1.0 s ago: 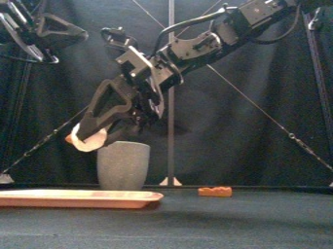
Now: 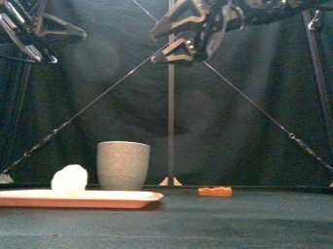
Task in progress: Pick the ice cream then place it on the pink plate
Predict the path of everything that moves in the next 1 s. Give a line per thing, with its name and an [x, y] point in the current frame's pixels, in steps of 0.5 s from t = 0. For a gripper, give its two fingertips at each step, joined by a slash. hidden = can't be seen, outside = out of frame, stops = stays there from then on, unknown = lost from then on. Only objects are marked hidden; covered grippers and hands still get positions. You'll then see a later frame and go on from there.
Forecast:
white ice cream cone: [70, 180] [57, 180] [61, 180]
right gripper: [153, 35]/[152, 60] [246, 0]/[226, 25] [279, 3]/[256, 28]

